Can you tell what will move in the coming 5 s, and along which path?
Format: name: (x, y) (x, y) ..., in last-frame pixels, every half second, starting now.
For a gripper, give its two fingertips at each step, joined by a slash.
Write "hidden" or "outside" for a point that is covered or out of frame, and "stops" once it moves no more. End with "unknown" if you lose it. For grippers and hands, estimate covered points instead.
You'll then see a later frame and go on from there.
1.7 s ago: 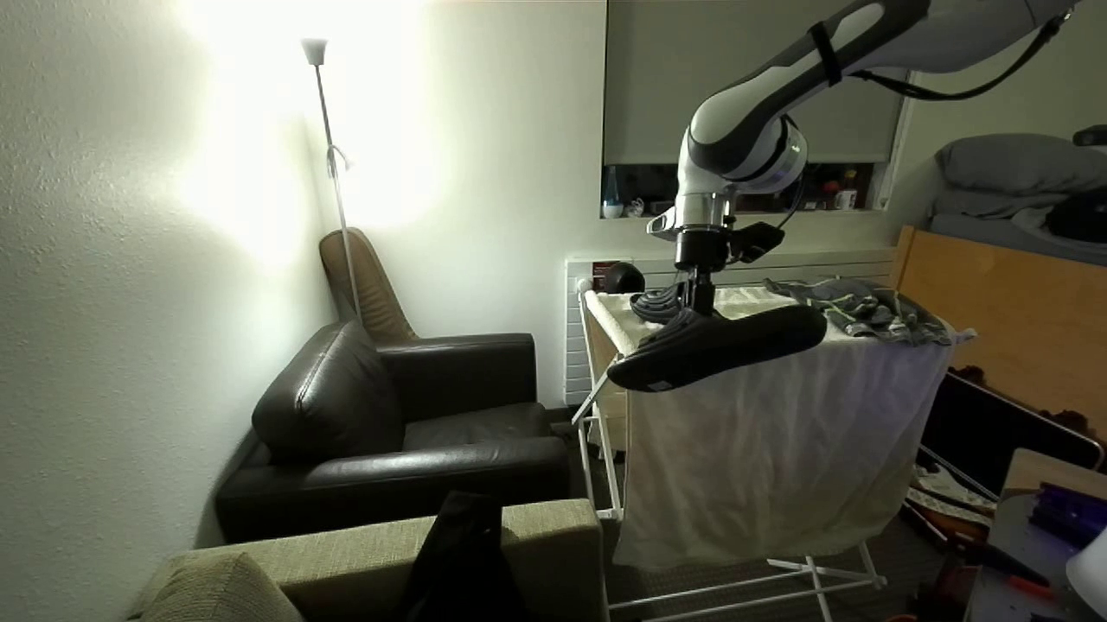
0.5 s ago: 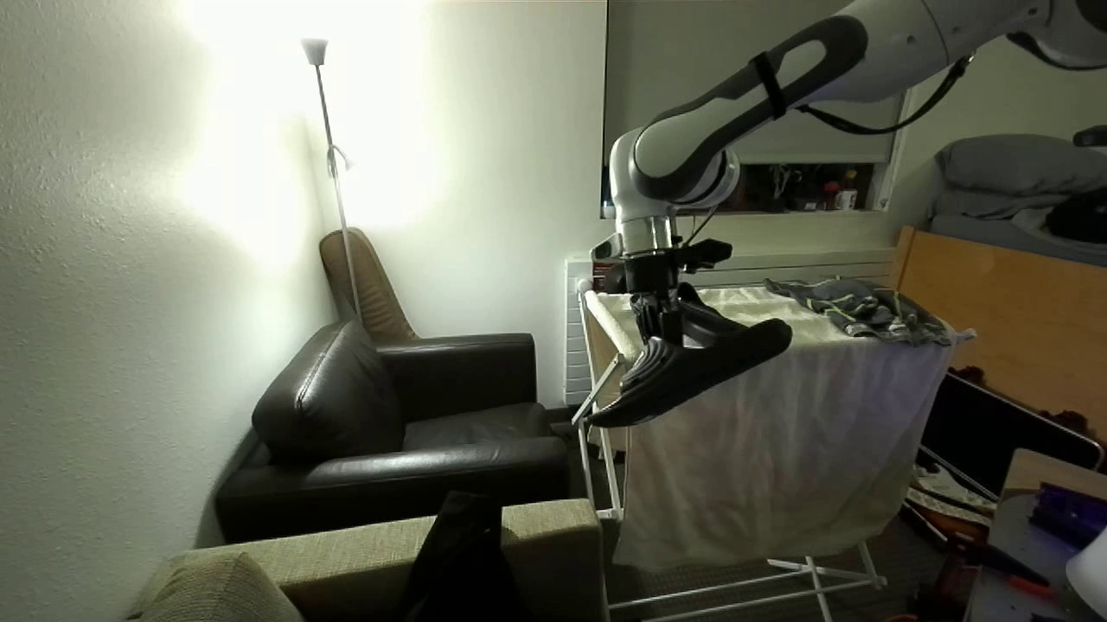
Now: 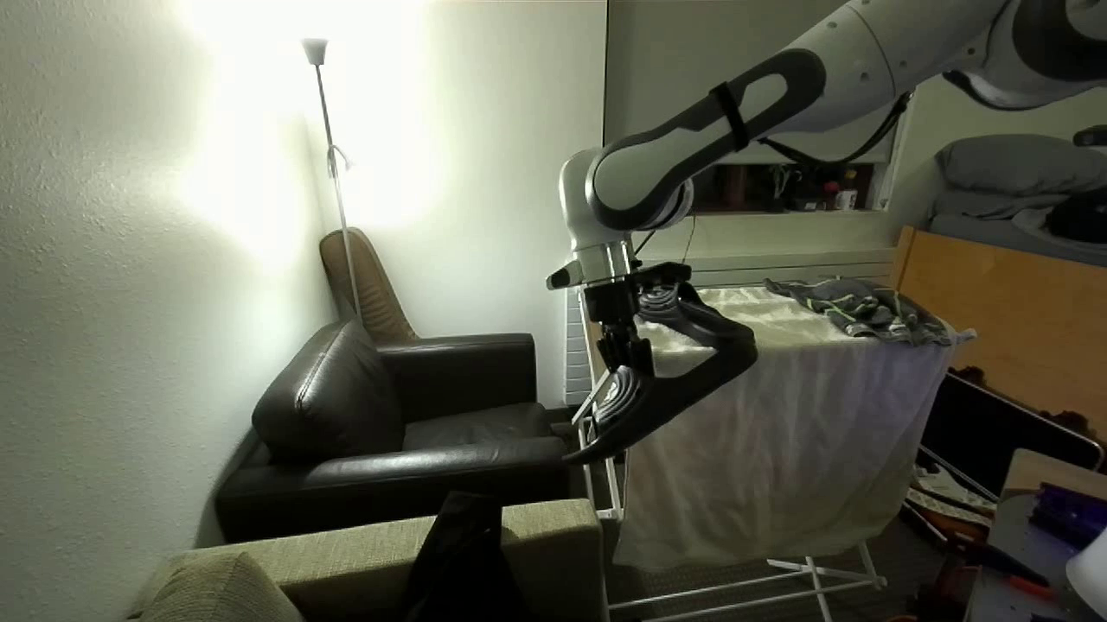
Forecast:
black slide sandal: (659, 399) (623, 436) (597, 458) (575, 474) (561, 480) (548, 487) (547, 488) (530, 493) (487, 509) (433, 528) (397, 536)
gripper: (633, 402)/(635, 403) (600, 430)/(603, 431) (572, 450)/(575, 452) (545, 462)/(549, 463) (520, 468)/(524, 470) (522, 471)/(525, 473) (521, 471)/(525, 473) (513, 472)/(516, 474) (470, 486)/(474, 488) (418, 498)/(423, 500) (378, 501)/(384, 503)

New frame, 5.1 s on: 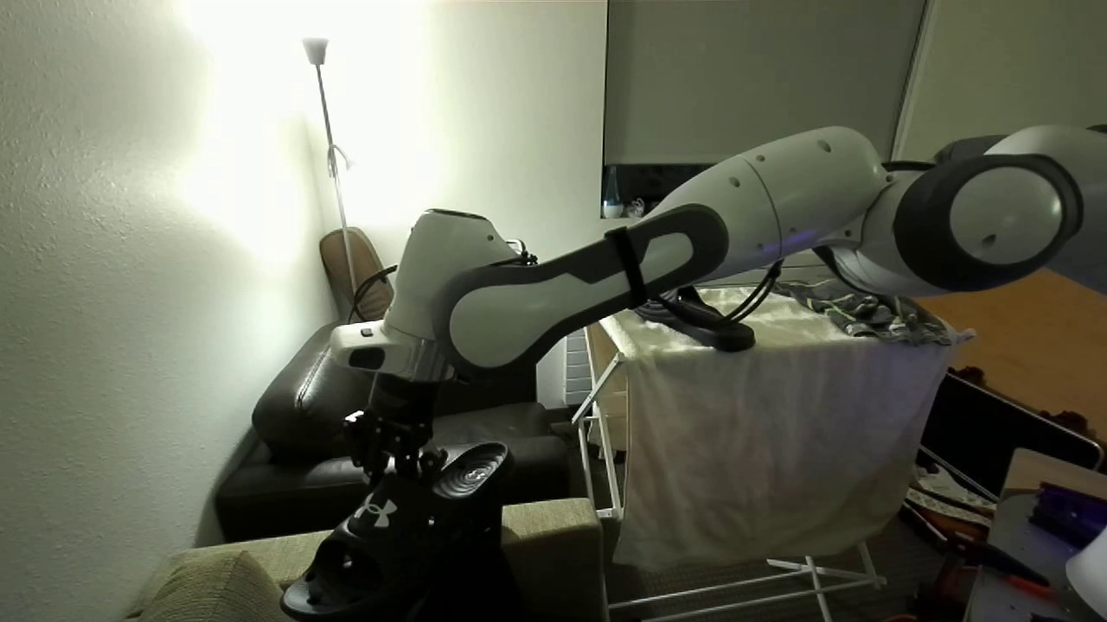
black slide sandal: (391, 537) (391, 539) (412, 568) hidden hidden hidden hidden hidden hidden hidden hidden
gripper: (375, 501)/(380, 504) (374, 502)/(379, 504) (371, 501)/(388, 510) (367, 471)/(409, 495) (388, 430)/(437, 458) (412, 423)/(459, 449) (435, 458)/(487, 479) (448, 470)/(504, 492) (458, 566)/(526, 607) (455, 589)/outside (446, 526)/(511, 580)

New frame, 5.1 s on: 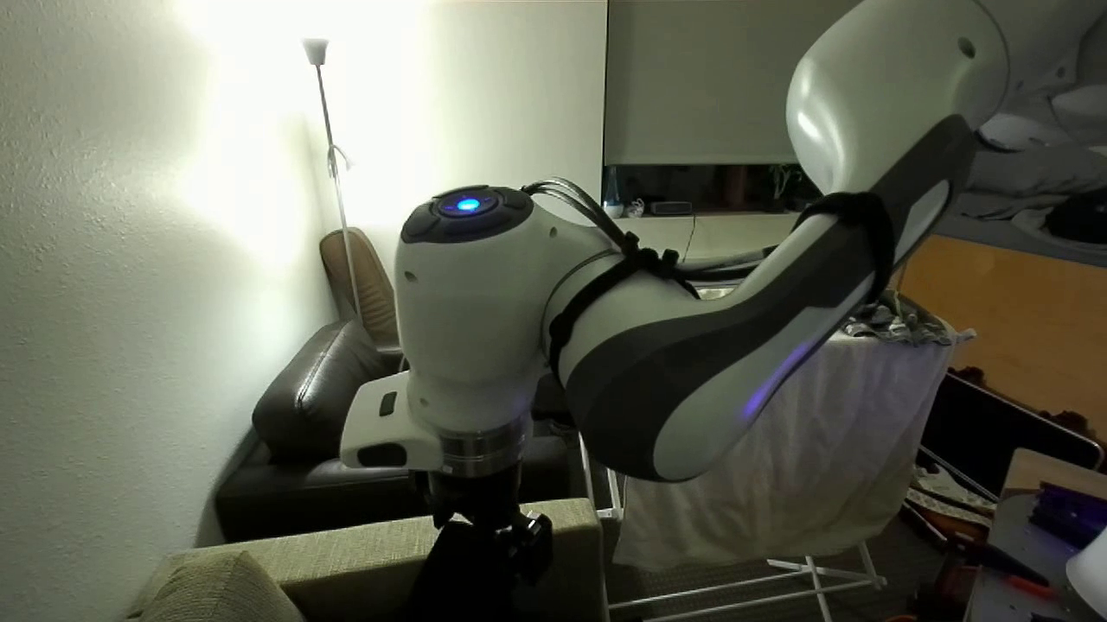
gripper: (447, 520)/(510, 576) (470, 461)/(511, 526) (472, 457)/(511, 523) (476, 413)/(507, 477) (509, 375)/(530, 442) (525, 376)/(549, 444) (525, 376)/(549, 444) (525, 378)/(547, 446) (562, 418)/(564, 496) (635, 444)/(634, 523) (681, 414)/(685, 490)

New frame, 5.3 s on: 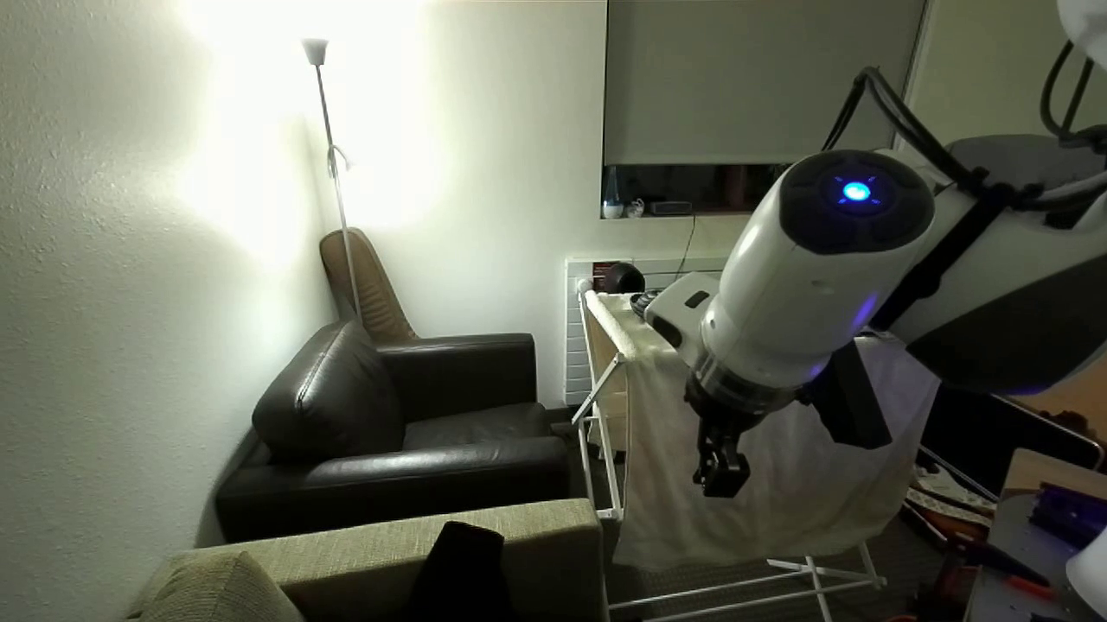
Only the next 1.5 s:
gripper: (692, 402)/(699, 475) (713, 407)/(714, 474) (734, 417)/(723, 477) (737, 416)/(724, 474)

